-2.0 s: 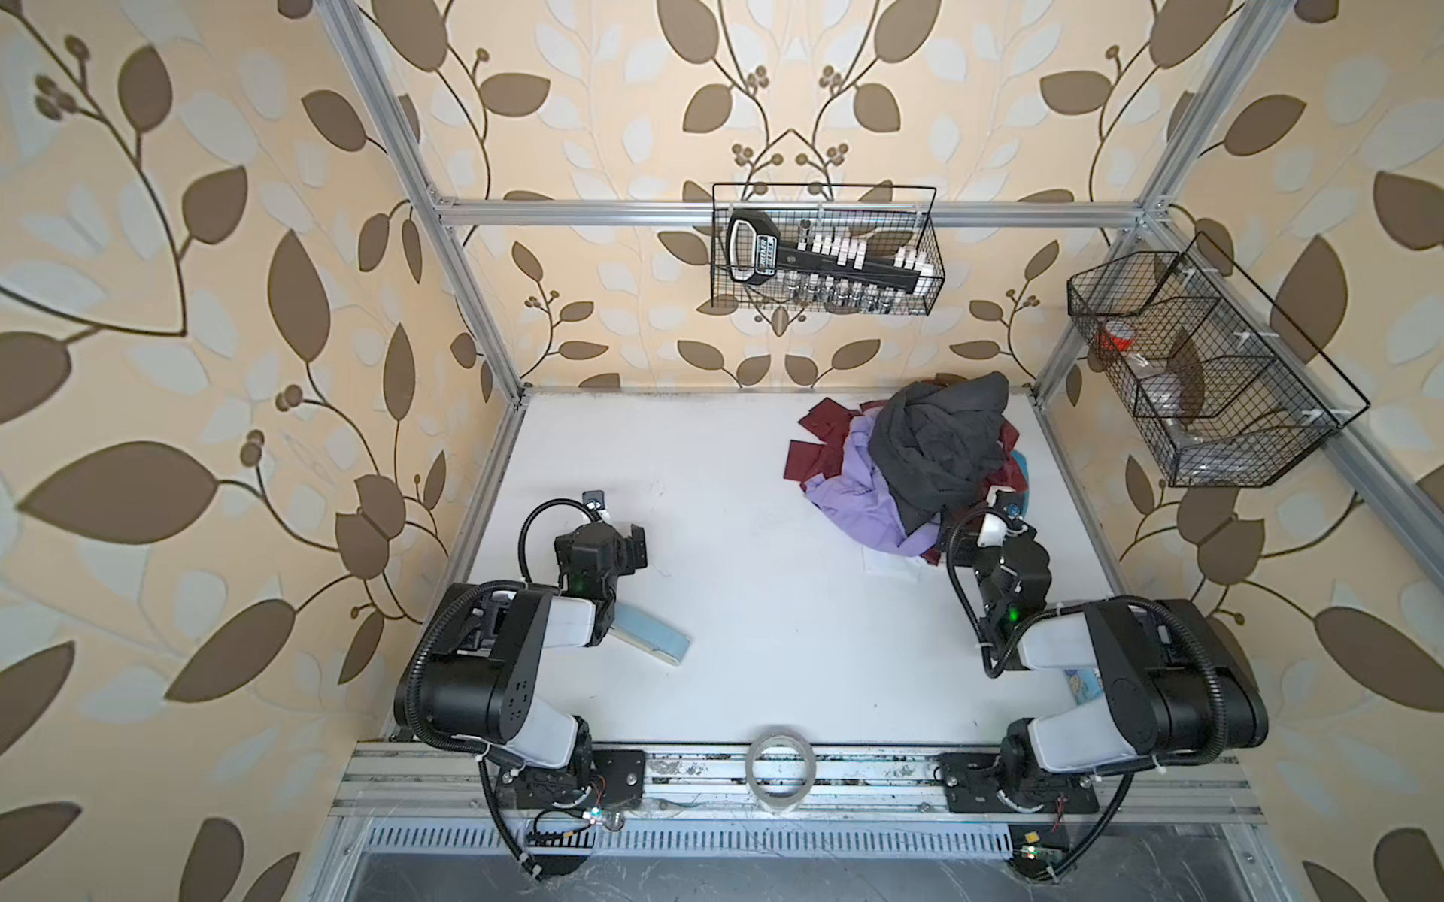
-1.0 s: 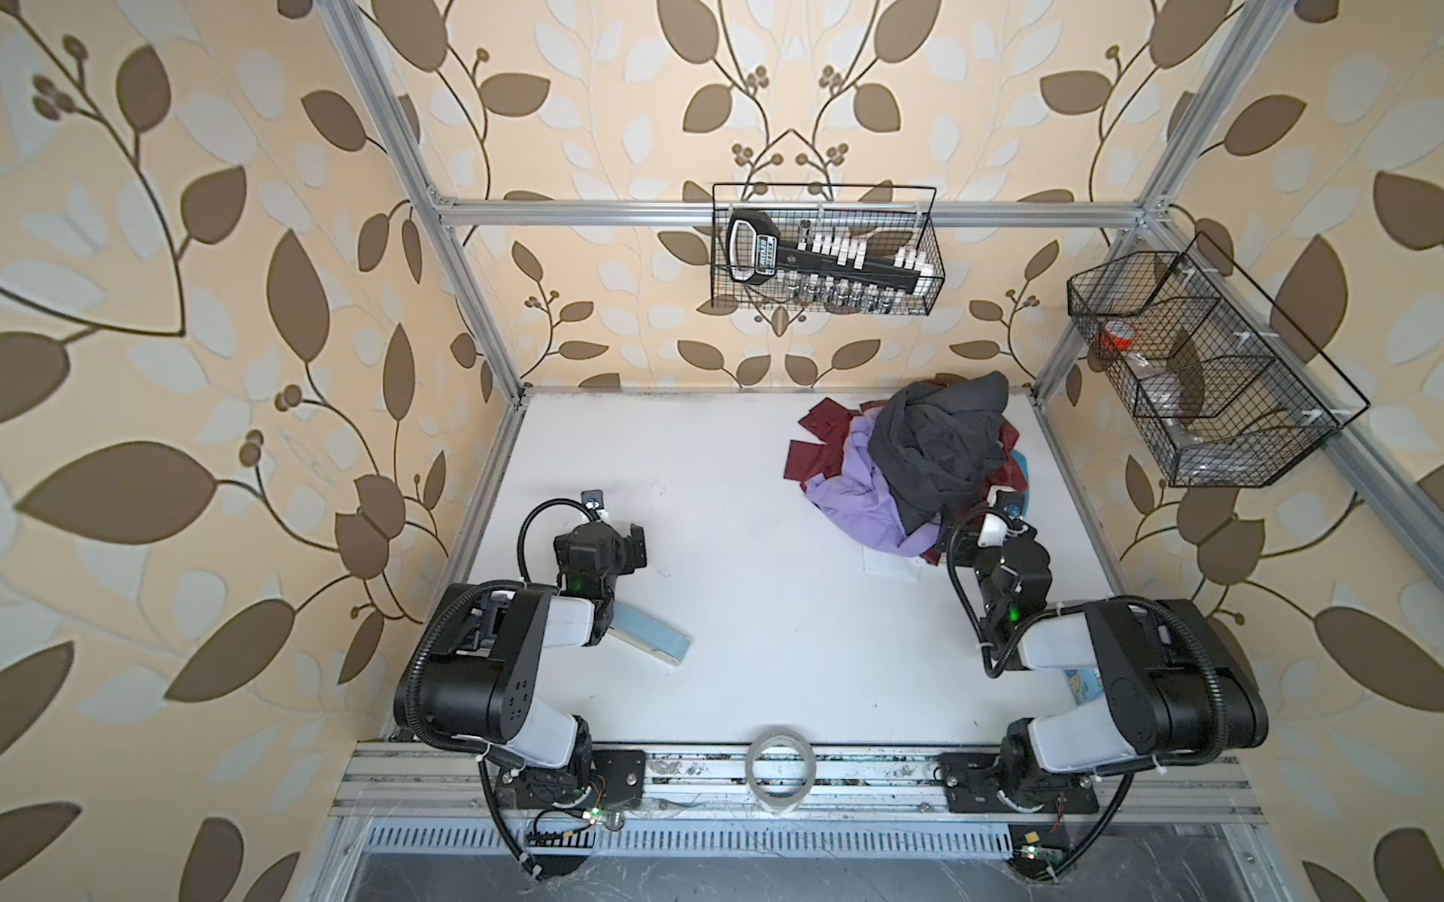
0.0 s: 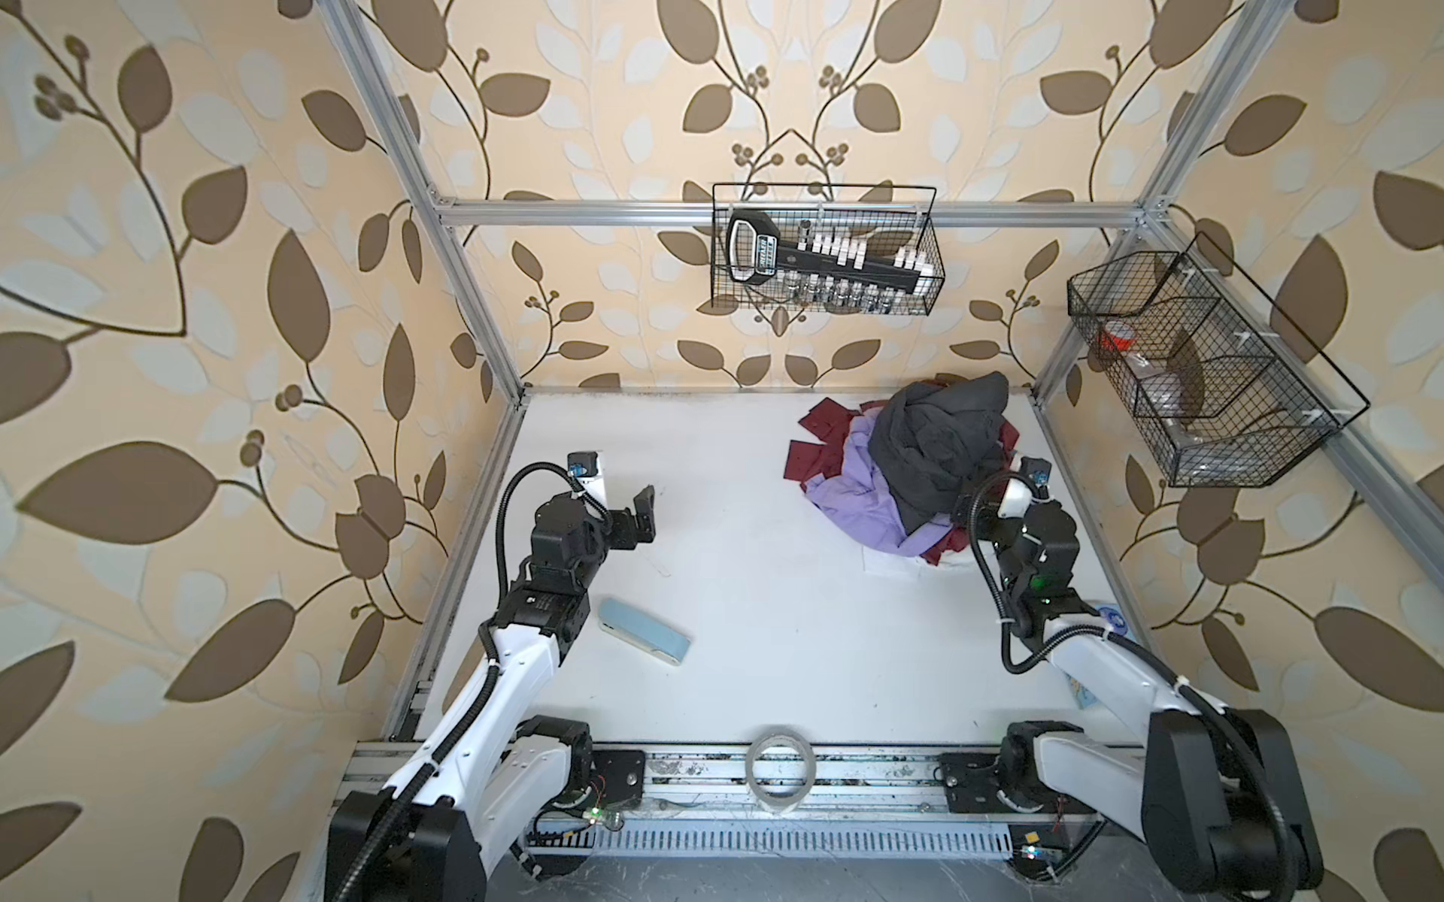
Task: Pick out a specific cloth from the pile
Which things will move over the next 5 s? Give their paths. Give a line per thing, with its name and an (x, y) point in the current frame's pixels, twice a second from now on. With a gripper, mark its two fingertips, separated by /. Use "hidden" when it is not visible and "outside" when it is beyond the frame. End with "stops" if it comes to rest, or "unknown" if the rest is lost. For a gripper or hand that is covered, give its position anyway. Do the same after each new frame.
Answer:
purple cloth: (873, 480) (873, 480) (873, 480) (871, 480) (871, 480) (876, 479) (892, 467) (900, 441) (901, 417) (891, 405) (886, 397)
dark gray cloth: (939, 444) (939, 444) (939, 444) (941, 438) (941, 437) (946, 436) (963, 433) (974, 444) (977, 456) stops
left gripper: (584, 489)/(652, 485) (686, 523)/(732, 544) (726, 545)/(752, 576) (735, 550)/(756, 584) (736, 553)/(758, 589) stops
right gripper: (975, 494)/(1040, 494) (899, 481)/(953, 468) (860, 510)/(883, 477) (847, 510)/(867, 476) (852, 503)/(866, 483) (862, 489)/(869, 480) (880, 456)/(887, 447) (892, 421)/(899, 412) (894, 380)/(901, 371) (877, 349)/(884, 340) (871, 327)/(877, 318)

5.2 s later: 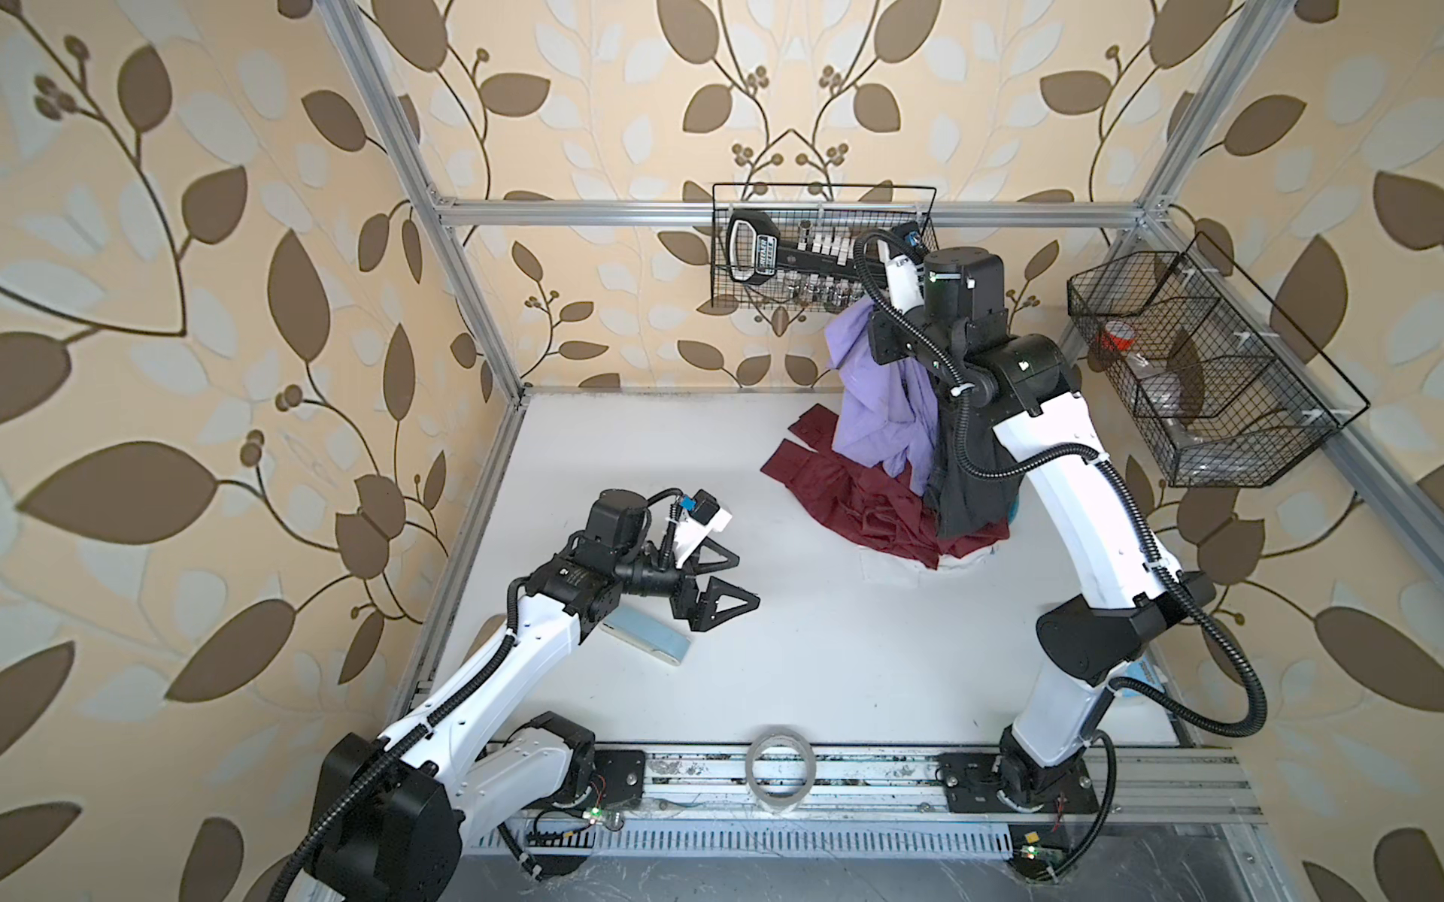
purple cloth: (884, 395) (883, 386) (862, 371) (810, 380) (736, 413) (661, 451) (659, 489) (650, 490) (629, 482) stops
right gripper: (869, 320)/(875, 311) (865, 307)/(872, 298) (862, 282)/(869, 272) (811, 271)/(818, 260) (716, 300)/(723, 289) (668, 384)/(675, 373) (676, 462)/(683, 453) (669, 479)/(675, 469) (644, 492)/(651, 476) (632, 500)/(651, 477) (657, 505)/(672, 478)

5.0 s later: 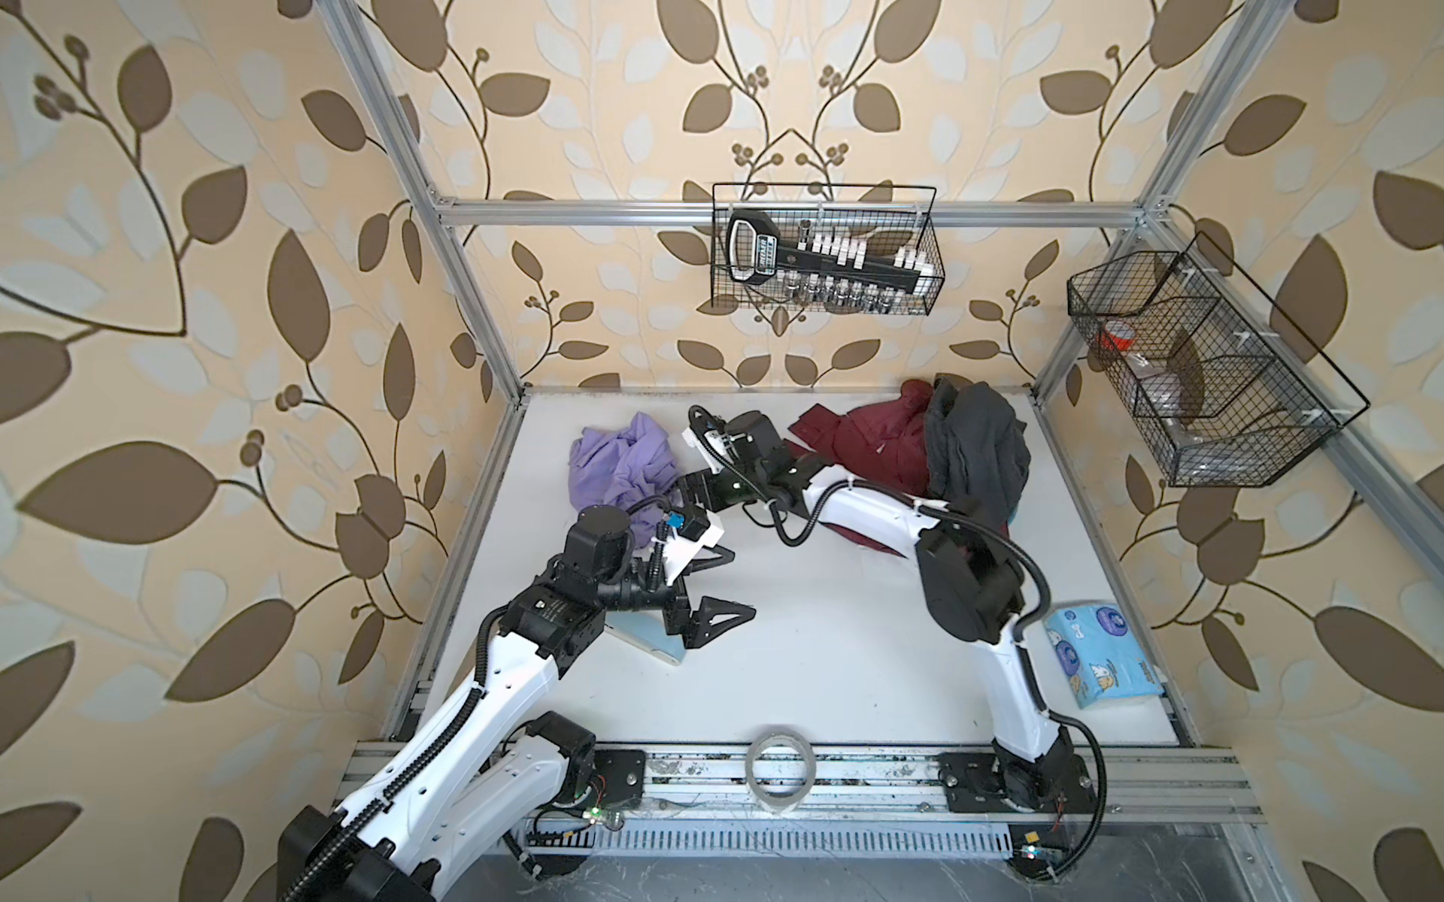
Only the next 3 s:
left gripper: (736, 555)/(756, 611) (736, 555)/(760, 611) (626, 544)/(692, 550) (556, 538)/(635, 532) (561, 530)/(636, 522) (570, 523)/(642, 518) (571, 523)/(643, 519)
right gripper: (657, 505)/(672, 478) (810, 521)/(844, 501) (918, 517)/(979, 510) (949, 522)/(1019, 521) stops

